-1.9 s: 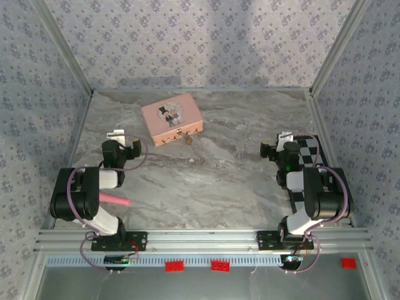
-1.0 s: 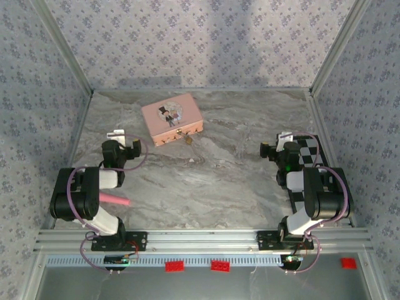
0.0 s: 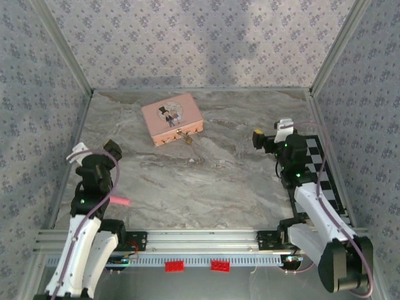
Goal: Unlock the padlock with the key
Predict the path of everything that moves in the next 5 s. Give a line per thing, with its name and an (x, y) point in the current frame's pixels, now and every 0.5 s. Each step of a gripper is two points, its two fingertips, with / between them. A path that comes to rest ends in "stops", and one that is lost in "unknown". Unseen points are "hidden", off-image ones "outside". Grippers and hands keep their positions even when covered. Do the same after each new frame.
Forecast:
robot's left gripper: (90, 159)/(109, 143) (133, 169)/(152, 162) (144, 169)/(165, 169) (137, 167)/(158, 165) (137, 168)/(158, 166) (137, 168)/(158, 167) (137, 168)/(159, 167) (140, 169)/(161, 168) (153, 167)/(172, 169) (174, 164)/(187, 172) (198, 153)/(206, 165)
robot's right gripper: (258, 130)/(281, 128) (247, 150)/(267, 155) (219, 164)/(240, 159) (211, 168)/(225, 159) (216, 167)/(224, 161) (218, 166)/(223, 162) (220, 164)/(220, 164) (219, 152)/(219, 152) (221, 147)/(222, 147) (217, 146)/(217, 146) (204, 152)/(204, 152)

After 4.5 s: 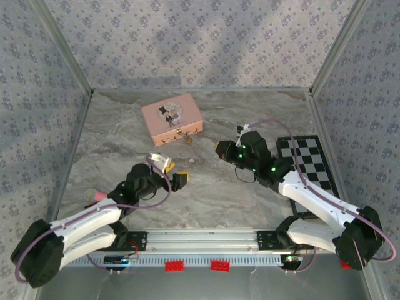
small key: hidden hidden (202, 154) (201, 155) (201, 155) (200, 155) (198, 154) (195, 154) (197, 164) (199, 175) (200, 182)
robot's left gripper: (175, 164)/(188, 172) (198, 153)/(206, 165) (202, 155)/(206, 163) (201, 153)/(204, 159) (199, 153)/(201, 157) (200, 154)/(201, 156) (199, 153)/(199, 153) (191, 152)/(191, 153) (196, 163)/(196, 164) (196, 181)/(196, 181) (196, 182)/(196, 183)
robot's right gripper: (216, 146)/(216, 146) (204, 152)/(204, 152) (203, 152)/(203, 152) (203, 151)/(204, 151) (203, 152)/(203, 152) (201, 152)/(201, 152) (201, 150)/(205, 153) (211, 151)/(218, 155) (219, 167)/(230, 156) (209, 184)/(213, 172) (201, 187)/(203, 179)

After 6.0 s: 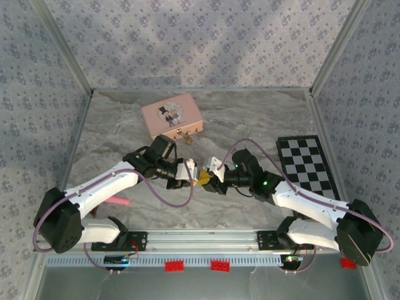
small key: (200, 182) (199, 181) (199, 180) (200, 177) (203, 169) (202, 164) (201, 165) (201, 167) (202, 171) (203, 174) (203, 179)
robot's left gripper: (196, 182)/(196, 182) (197, 180)/(197, 181) (196, 180)/(196, 180) (197, 179)/(197, 180) (195, 164)/(196, 173) (198, 164)/(199, 173) (197, 162)/(198, 169) (198, 167)/(198, 168) (198, 165)/(198, 166) (200, 174)/(200, 175) (199, 178)/(199, 178)
robot's right gripper: (198, 182)/(200, 178) (200, 180)/(201, 177) (200, 181)/(201, 179) (201, 179)/(202, 178) (208, 170)/(208, 170) (204, 165)/(204, 165) (203, 166)/(204, 166) (202, 168)/(202, 168) (208, 172)/(212, 165) (212, 178)/(216, 171) (204, 185)/(207, 178)

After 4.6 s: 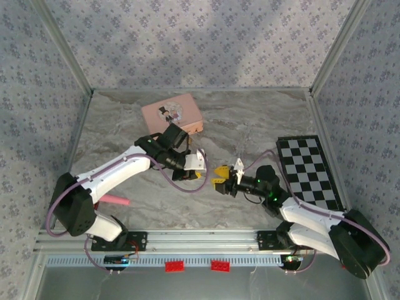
small key: (203, 175) (203, 179) (204, 179) (204, 179) (204, 179) (204, 179) (204, 179) (204, 179) (204, 179) (204, 178) (215, 171)
robot's left gripper: (199, 176)/(199, 176) (199, 178)/(199, 178) (200, 178)/(200, 179) (200, 179)/(200, 179) (200, 179)/(200, 180) (200, 180)/(200, 180) (199, 180)/(199, 180) (199, 180)/(199, 181) (200, 179)/(200, 179) (200, 171)/(200, 177) (169, 133)/(178, 138)
robot's right gripper: (211, 180)/(214, 172) (204, 185)/(206, 177) (202, 182)/(204, 177) (203, 183)/(204, 179) (204, 182)/(205, 179) (204, 182)/(205, 180) (205, 182)/(205, 180) (203, 183)/(204, 180) (204, 181)/(204, 180) (206, 178)/(206, 178) (215, 168)/(215, 168)

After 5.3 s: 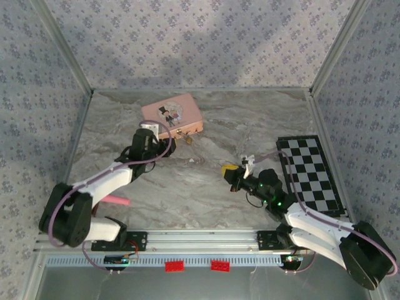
small key: (221, 167) (224, 170) (227, 171) (228, 171) (228, 171) (229, 171) (229, 172) stops
robot's left gripper: (164, 142)/(173, 141) (177, 147)/(185, 143) (181, 144)/(188, 139) (185, 138)/(191, 134) (183, 139)/(186, 136) (184, 135)/(188, 132) (183, 136)/(186, 135) (181, 139)/(185, 136) (185, 136)/(191, 133) (188, 135)/(191, 133) (186, 143)/(187, 143)
robot's right gripper: (223, 168)/(223, 168) (227, 170)/(227, 170) (230, 172)/(230, 172) (230, 172)/(230, 172) (230, 172)/(231, 172) (231, 174)/(231, 174) (231, 173)/(231, 173) (231, 174)/(231, 174) stops

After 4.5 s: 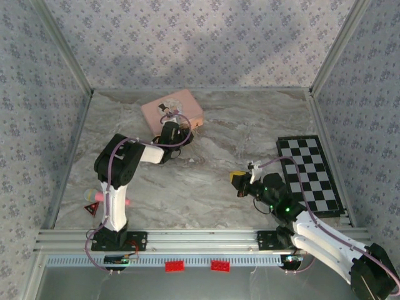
pink tin case: (172, 116) (174, 120) (177, 128) (178, 132) (179, 133) (180, 134) (181, 133) (183, 134) stops
brass padlock: hidden (186, 141) (185, 150) (185, 155) (186, 155) (187, 156) (189, 156) (190, 156) stops
small key: (228, 172) (226, 174) (212, 175) (203, 175) (199, 173) (198, 169) (198, 168) (197, 166) (198, 165) stops
robot's left gripper: (188, 135)/(191, 133) (186, 143)/(187, 142) (185, 155)/(186, 154) (186, 157)/(186, 157) (187, 158)/(188, 157) (188, 158)/(189, 158) (189, 158)/(190, 157) (190, 158)/(191, 158) (192, 159)/(192, 158) stops
robot's right gripper: (231, 174)/(231, 174) (229, 176)/(229, 176) (218, 182)/(218, 182) (205, 180)/(205, 180) (200, 175)/(200, 175) (200, 172)/(200, 172) (200, 171)/(200, 171) (199, 169)/(199, 169) (200, 168)/(200, 168) (201, 167)/(201, 167) (202, 166)/(202, 166)

